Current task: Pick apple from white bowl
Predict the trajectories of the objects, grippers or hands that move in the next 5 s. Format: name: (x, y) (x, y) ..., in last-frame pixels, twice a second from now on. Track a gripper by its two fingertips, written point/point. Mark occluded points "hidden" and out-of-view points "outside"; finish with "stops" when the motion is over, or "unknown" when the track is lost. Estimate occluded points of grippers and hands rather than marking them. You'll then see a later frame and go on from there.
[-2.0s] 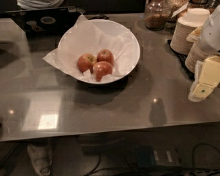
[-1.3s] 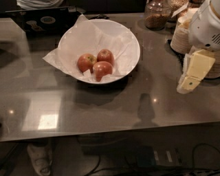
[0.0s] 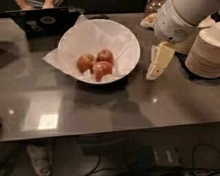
robot gripper: (150, 78)/(141, 24) (137, 67)/(129, 22) (128, 59)/(121, 23) (123, 59)/(116, 27) (118, 60)/(111, 35) (113, 65)/(106, 42) (109, 71)/(102, 49) (107, 73)/(101, 52) (106, 75)/(99, 54) (104, 76)/(98, 56) (104, 77)/(98, 57)

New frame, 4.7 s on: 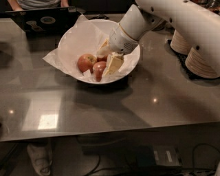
red apple: (102, 71) (102, 71) (103, 71) (103, 71) (103, 71) (104, 71) (105, 71) stops
robot gripper: (104, 76)/(98, 56) (104, 77)/(97, 57) (103, 78)/(97, 57) (104, 78)/(97, 57) (106, 78)/(100, 58) (108, 78)/(103, 60) (108, 77)/(104, 62) (109, 77)/(105, 62) (109, 76)/(106, 62) (108, 70)/(106, 59) (108, 61)/(106, 55)

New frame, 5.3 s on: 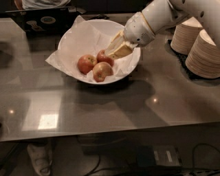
robot gripper: (108, 56)/(106, 54) (108, 57)/(106, 54) (107, 61)/(104, 54) (106, 66)/(102, 52) (106, 69)/(102, 50) (106, 71)/(101, 50) (106, 74)/(102, 54) (106, 75)/(103, 56) (105, 76)/(102, 57) (104, 77)/(101, 58) (102, 78)/(99, 60)

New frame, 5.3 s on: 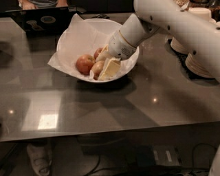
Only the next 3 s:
red apple: (100, 70) (100, 70) (100, 70) (103, 64) (105, 55) (120, 42) (128, 34)
robot gripper: (100, 79)/(97, 61) (100, 79)/(97, 62) (100, 78)/(97, 62) (103, 73)/(98, 55) (107, 65)/(101, 45) (120, 53)/(113, 31) (129, 45)/(119, 22)

